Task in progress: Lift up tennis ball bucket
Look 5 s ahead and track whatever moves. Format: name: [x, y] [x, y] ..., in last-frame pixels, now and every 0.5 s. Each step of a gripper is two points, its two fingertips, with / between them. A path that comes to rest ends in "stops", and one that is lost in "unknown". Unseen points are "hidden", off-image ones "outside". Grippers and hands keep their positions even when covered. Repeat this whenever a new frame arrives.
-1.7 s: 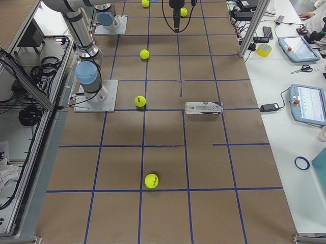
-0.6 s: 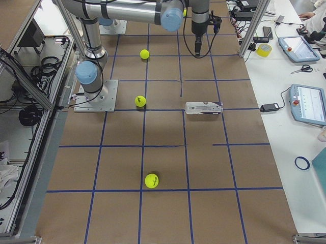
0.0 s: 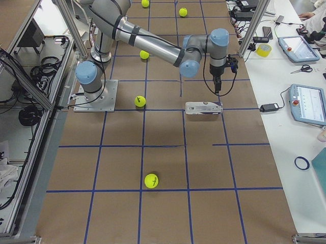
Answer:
clear tennis ball can: [204, 108] [204, 108] [204, 108] [204, 108] [204, 108] [204, 108] [204, 108] [204, 108] [204, 98] [204, 80] [205, 62]
robot's right gripper: [216, 85]/[217, 97] [218, 94]/[219, 106] [215, 101]/[216, 113] [215, 102]/[217, 114] [216, 103]/[219, 115] [216, 103]/[218, 115] [214, 103]/[217, 115] [214, 105]/[216, 115] [216, 102]/[218, 111] [217, 79]/[220, 87] [217, 57]/[222, 63]

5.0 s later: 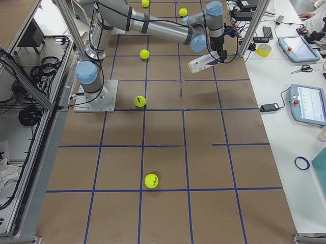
clear tennis ball can: [205, 63] [203, 51] [201, 39] [199, 33] [196, 33] [193, 34] [187, 41] [187, 43] [187, 45] [186, 46] [184, 47]
robot's right gripper: [217, 58]/[222, 63] [209, 44]/[214, 50] [209, 28]/[215, 34] [208, 16]/[213, 21] [205, 18]/[210, 23] [198, 27]/[203, 32] [190, 31]/[197, 33] [183, 32]/[191, 31] [183, 36]/[191, 33] [182, 39]/[190, 37] [179, 41]/[188, 39]

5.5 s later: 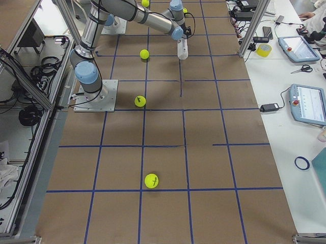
robot's left gripper: outside outside outside outside outside [182, 16]/[182, 18] [182, 30]/[183, 30] [180, 35]/[182, 36] [180, 37]/[181, 38] [182, 38]/[183, 37] [184, 36]/[185, 35]
robot's right gripper: [178, 40]/[186, 39] [178, 38]/[187, 36] [178, 38]/[187, 37] [180, 35]/[192, 34] [187, 32]/[200, 33] [185, 36]/[198, 42] [187, 34]/[195, 42] [179, 35]/[180, 45] [178, 32]/[177, 43] stops

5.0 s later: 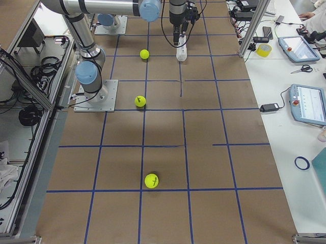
clear tennis ball can: [181, 48] [183, 47] [187, 39] [190, 29] [192, 27] [193, 28] stops
robot's left gripper: [184, 36]/[185, 36] [186, 34]/[187, 34] [190, 24]/[190, 24] [193, 15]/[193, 15] [193, 16]/[193, 16] [194, 21]/[194, 21] [194, 16]/[193, 21] outside/[186, 8] outside outside outside
robot's right gripper: [177, 33]/[176, 44] [174, 28]/[174, 39] [173, 28]/[173, 39] [173, 29]/[172, 40] [172, 29]/[172, 40] [170, 28]/[169, 39] [169, 28]/[168, 39] [169, 28]/[168, 39] [169, 28]/[168, 39] [168, 28]/[168, 39] [163, 30]/[163, 41]

